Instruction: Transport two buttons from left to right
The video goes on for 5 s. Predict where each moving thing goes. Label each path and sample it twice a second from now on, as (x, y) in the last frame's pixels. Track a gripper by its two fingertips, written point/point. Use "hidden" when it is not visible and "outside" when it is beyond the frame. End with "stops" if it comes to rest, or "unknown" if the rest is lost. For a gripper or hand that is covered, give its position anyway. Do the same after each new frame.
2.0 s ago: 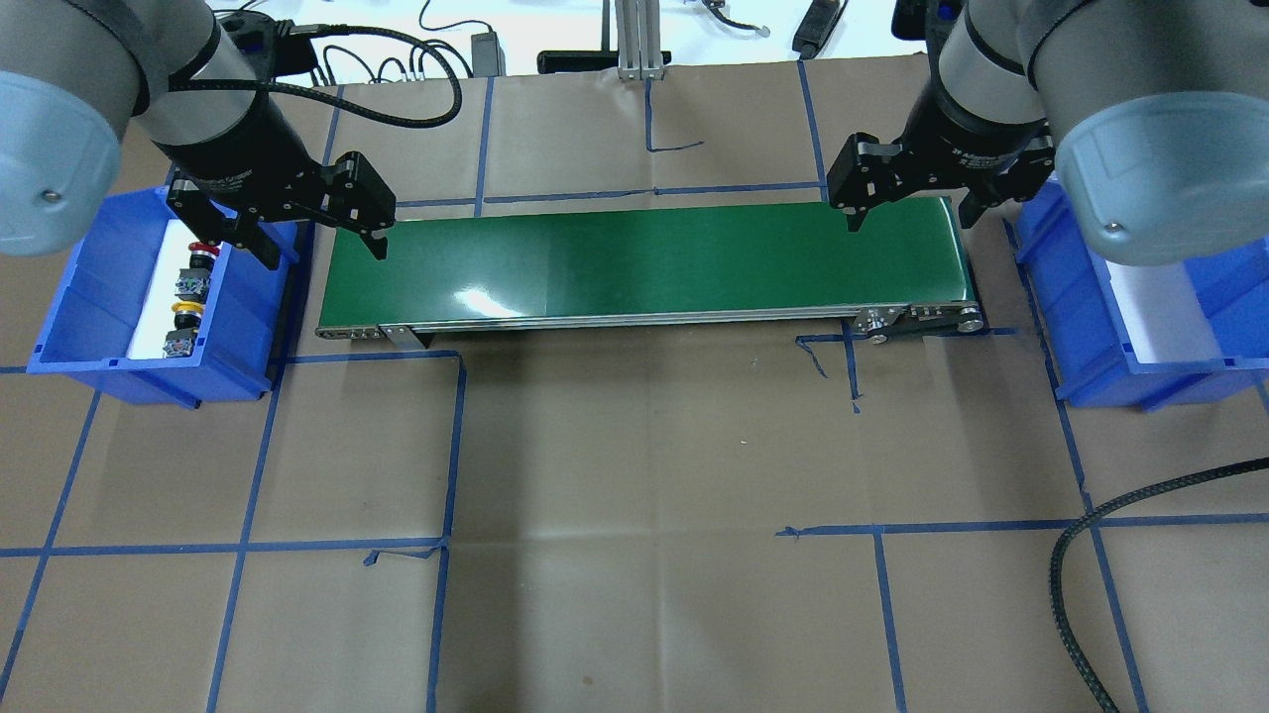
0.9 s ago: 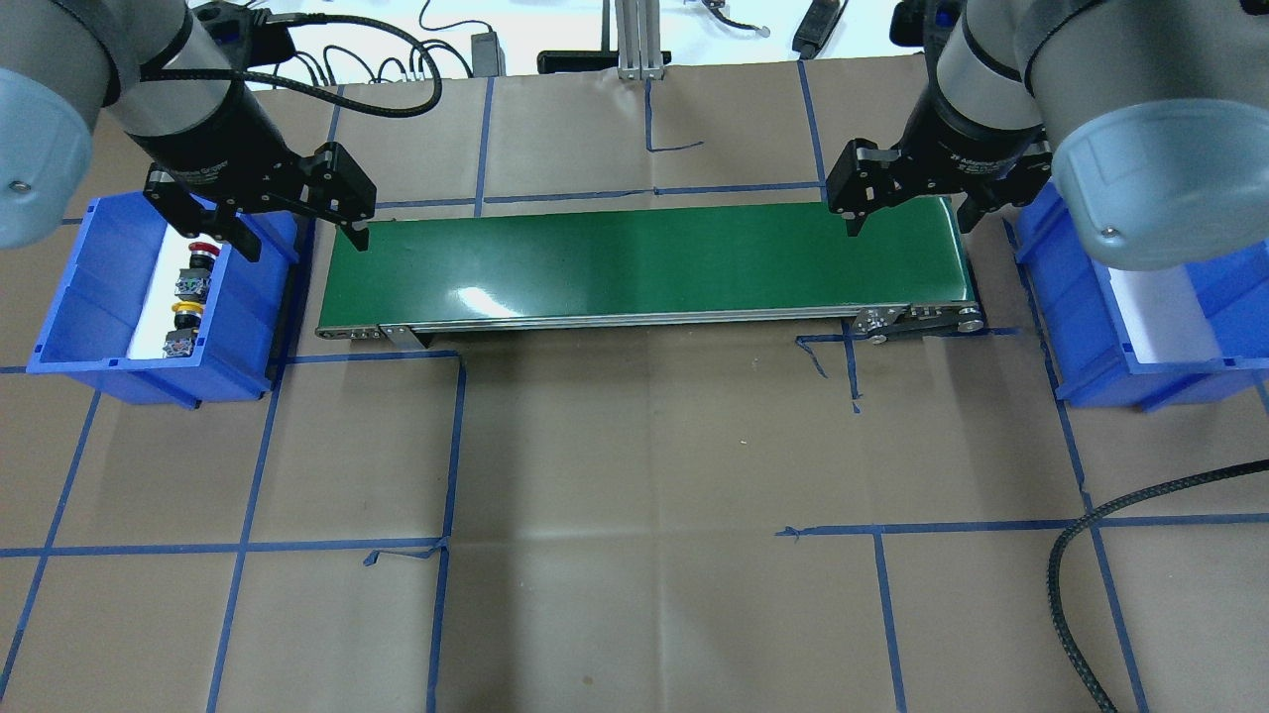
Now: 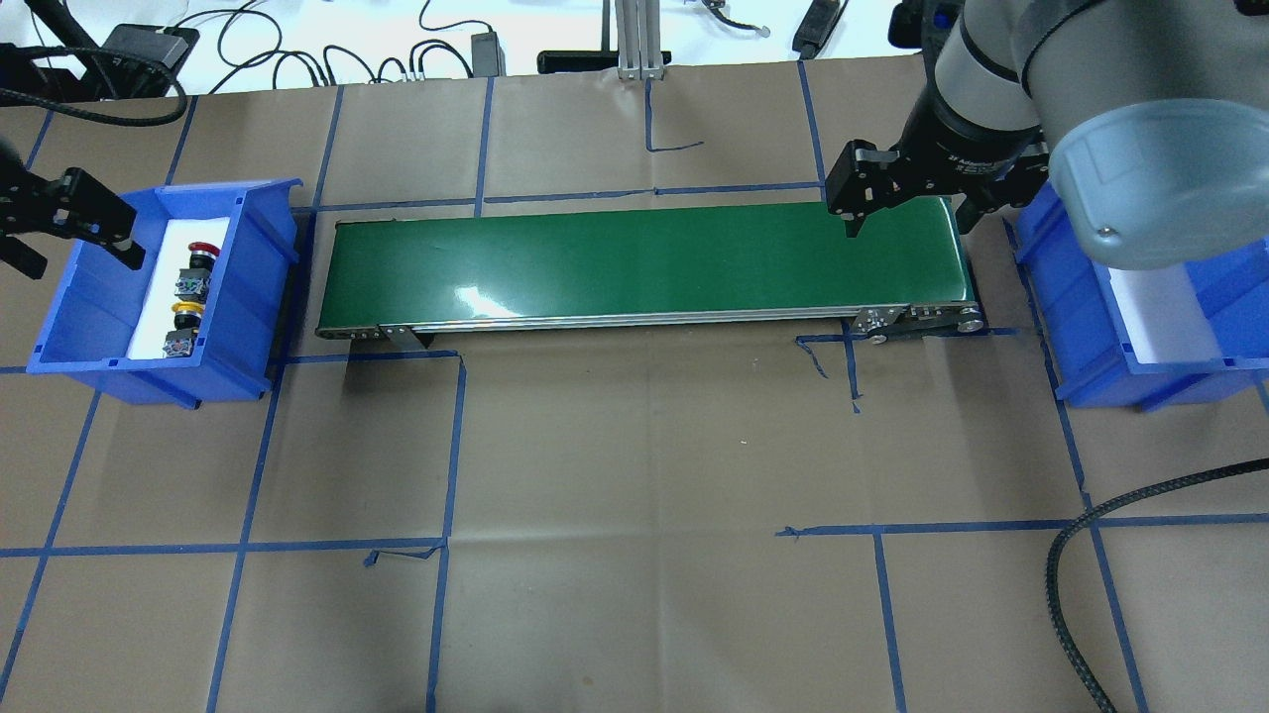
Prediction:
yellow-capped push button: (182, 329) (182, 329) (182, 329) (182, 329) (182, 329) (182, 329) (182, 329) (165, 323) (112, 295) (120, 244) (237, 200)
robot's left gripper: (48, 271)/(139, 261) (3, 295)/(84, 290) (45, 306)/(119, 303) (102, 331)/(170, 330) (129, 341)/(195, 339) (150, 335)/(215, 335) (164, 335)/(211, 335) (164, 328)/(192, 328) (112, 293)/(142, 292) (94, 234)/(127, 234) (244, 191)/(278, 191)

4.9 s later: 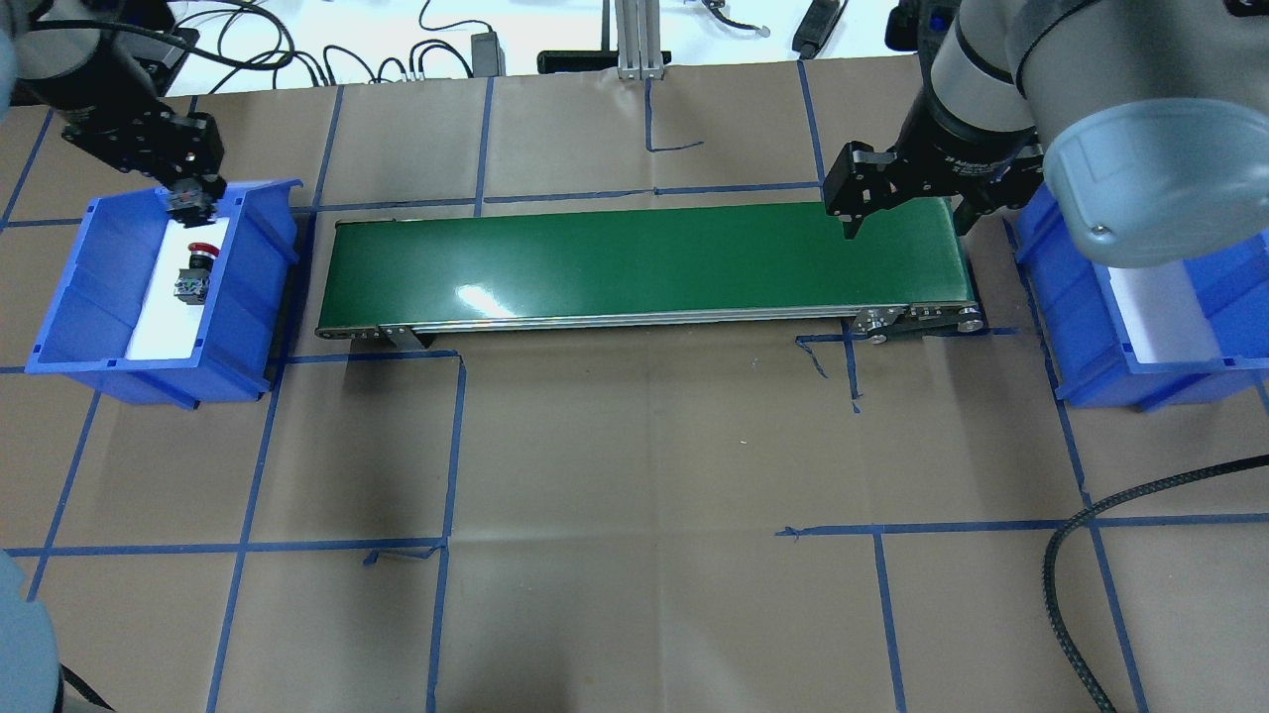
yellow-capped push button: (188, 194) (367, 219) (422, 255) (445, 265) (462, 263) (480, 261) (499, 260) (517, 259) (536, 259) (552, 257) (570, 256)
robot's left gripper: (196, 192)/(230, 192) (368, 216)/(400, 215) (423, 254)/(452, 254) (424, 261)/(460, 261) (387, 218)/(457, 218) (337, 159)/(416, 158) (244, 139)/(323, 136) (130, 161)/(205, 163) (90, 200)/(159, 202) (125, 224)/(189, 226) (156, 262)/(219, 264)

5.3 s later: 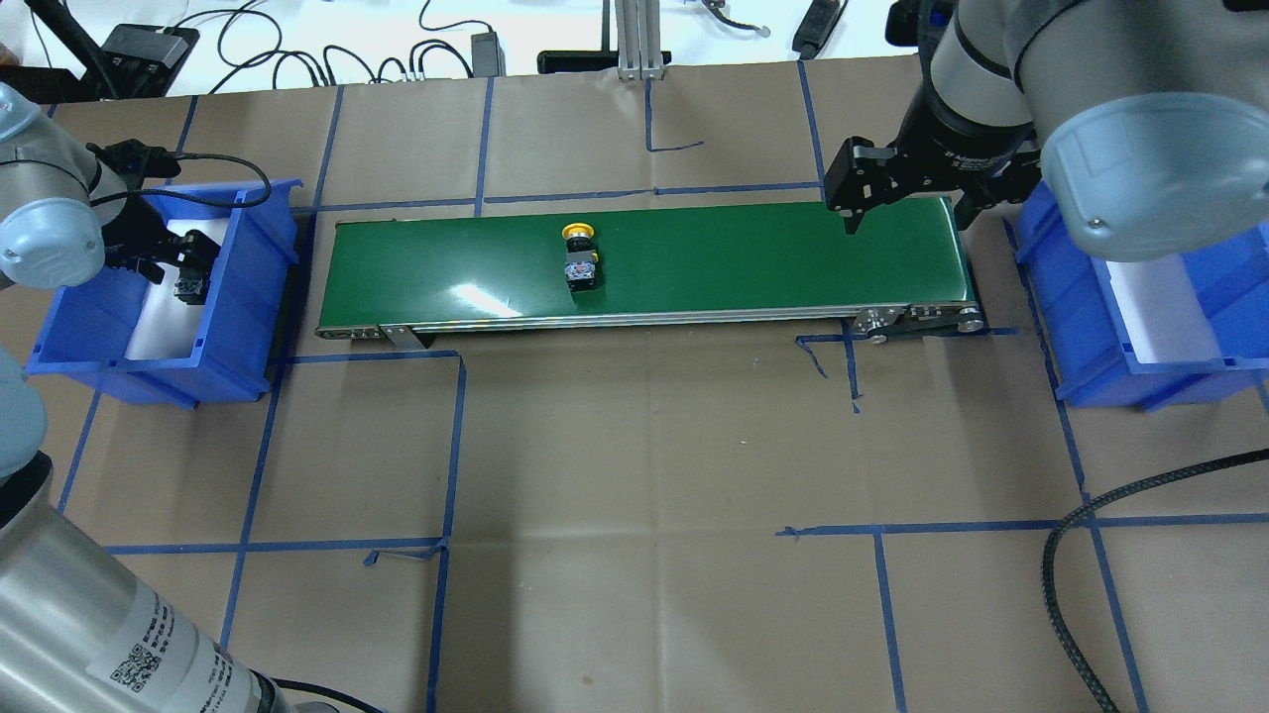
yellow-capped push button: (581, 255) (599, 255) (617, 254) (632, 253) (651, 252) (669, 252) (688, 251) (706, 250) (723, 250) (740, 249) (756, 248)
red-capped push button: (194, 273) (192, 270) (180, 259) (181, 239) (225, 223) (268, 207) (321, 226) (374, 252) (420, 271) (436, 271) (452, 270)
robot's left gripper: (164, 278)/(225, 280) (171, 276)/(219, 276) (173, 263)/(203, 263) (130, 232)/(163, 233) (116, 205)/(150, 205) (248, 198)/(283, 199) (352, 237)/(386, 236) (390, 272)/(422, 271) (368, 247)/(430, 246) (322, 203)/(401, 202) (279, 230)/(370, 228)

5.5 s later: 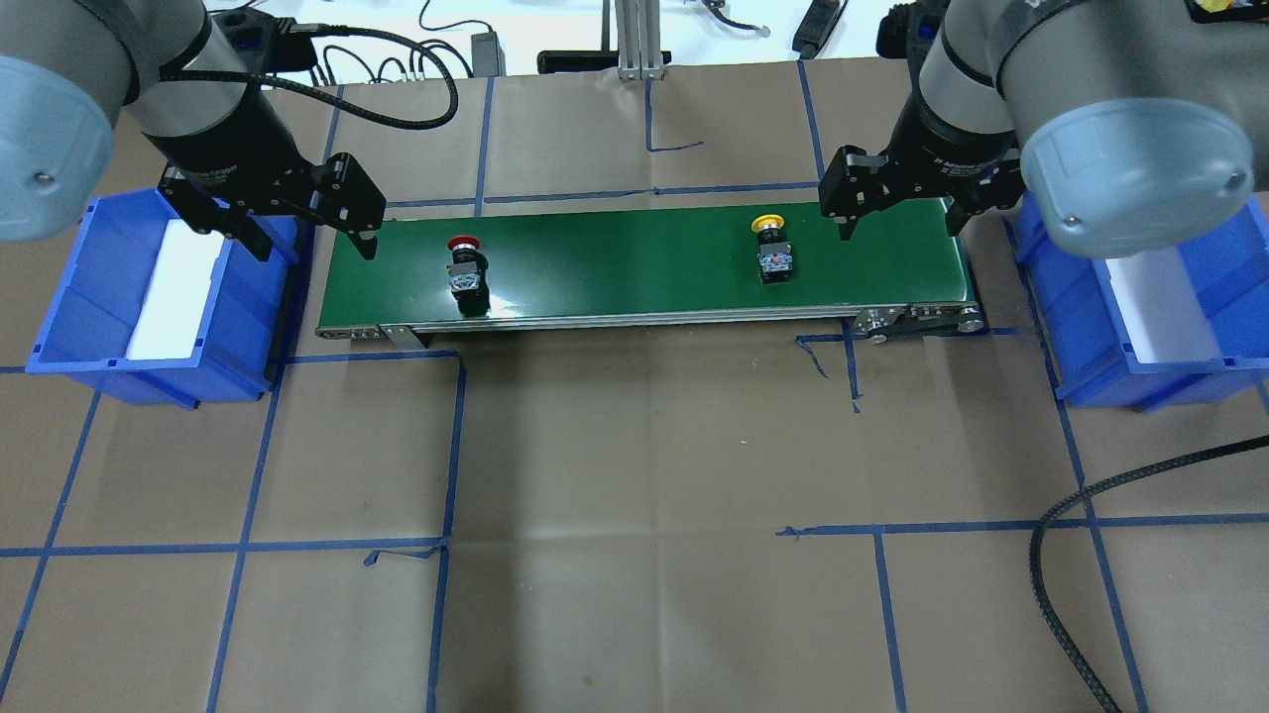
yellow-capped push button: (771, 248) (789, 247) (808, 246) (828, 246) (864, 240) (957, 220) (1133, 208) (1181, 250) (1162, 297) (1157, 314) (1153, 322)
red-capped push button: (466, 269) (483, 269) (500, 268) (520, 267) (539, 267) (557, 265) (576, 265) (594, 263) (613, 262) (632, 261) (651, 260)
robot's right gripper: (846, 229)/(944, 226) (826, 205)/(912, 202) (806, 215)/(883, 213) (800, 241)/(871, 240) (829, 254)/(878, 254) (929, 228)/(964, 229) (1118, 209)/(1157, 208) (1167, 262)/(1203, 261) (1141, 308)/(1176, 306) (1136, 337)/(1170, 336) (1120, 338)/(1191, 336)

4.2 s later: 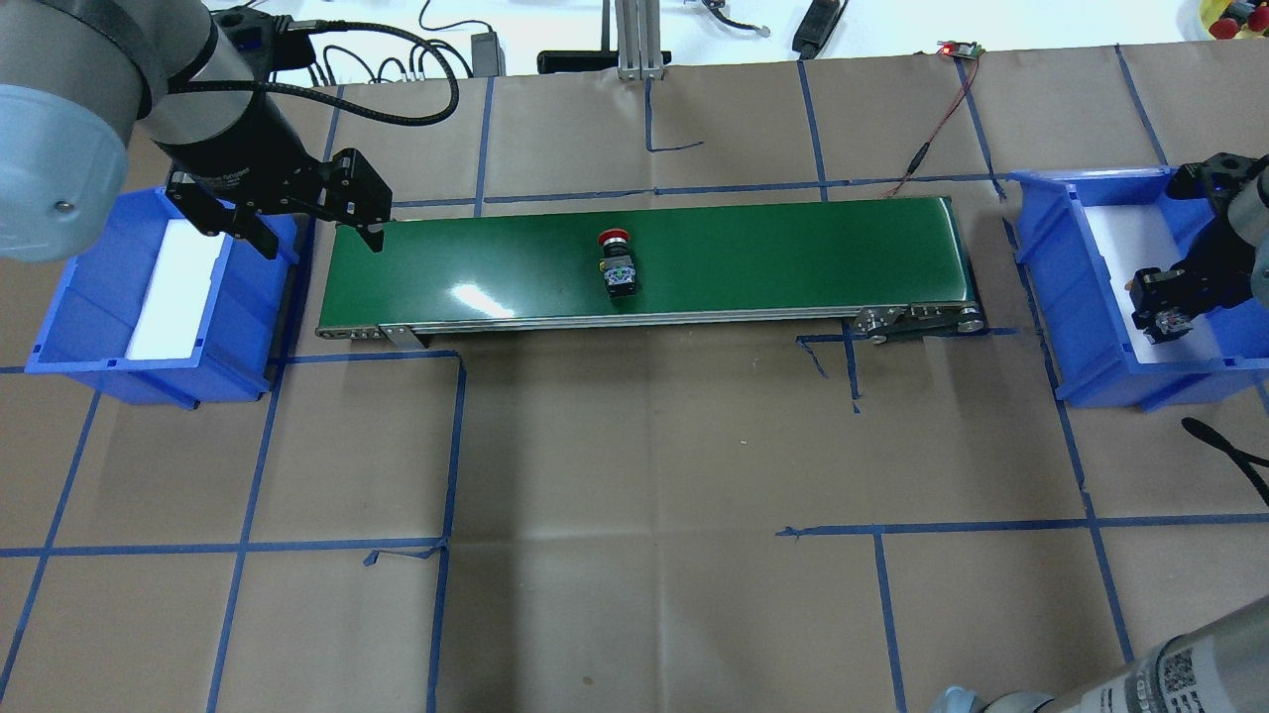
red-capped push button: (619, 261) (638, 261) (657, 260) (675, 259) (692, 259) (710, 257) (730, 256) (749, 255) (769, 255) (789, 255) (810, 254)
robot's right gripper: (1141, 319)/(1175, 318) (1133, 341)/(1168, 340) (1123, 330)/(1200, 328) (1161, 260)/(1248, 258) (1120, 172)/(1214, 171) (970, 152)/(1059, 143) (860, 161)/(948, 149) (817, 161)/(902, 149) (801, 188)/(881, 178) (789, 220)/(864, 215) (783, 247)/(853, 243)

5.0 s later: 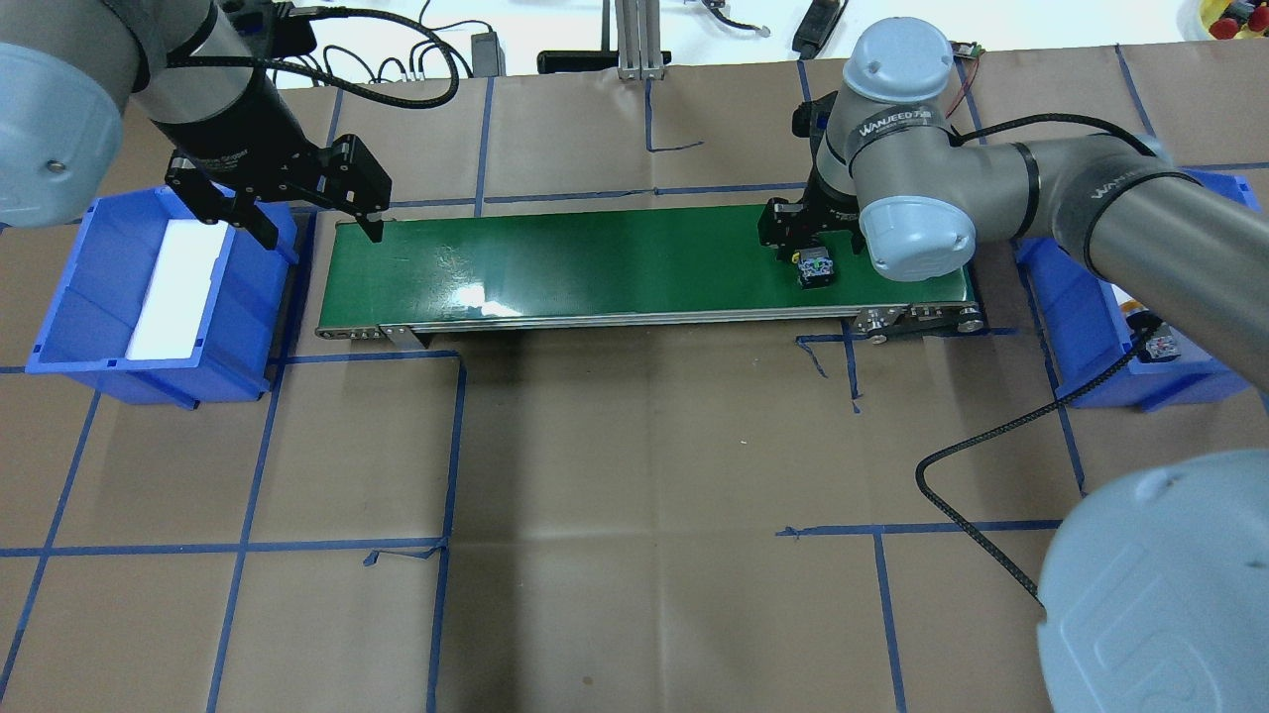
red-capped push button: (811, 254) (892, 215) (973, 176) (1055, 146) (1146, 171) (1147, 211) (1126, 241) stops
robot's right gripper: (783, 248)/(853, 244) (796, 270)/(852, 267) (860, 246)/(893, 245) (1034, 162)/(1073, 159) (1155, 182)/(1192, 179) (1125, 233)/(1158, 230) (1111, 265)/(1143, 263) (1103, 263)/(1141, 260) (1097, 245)/(1168, 240) (1145, 186)/(1228, 179) (1048, 142)/(1136, 135)

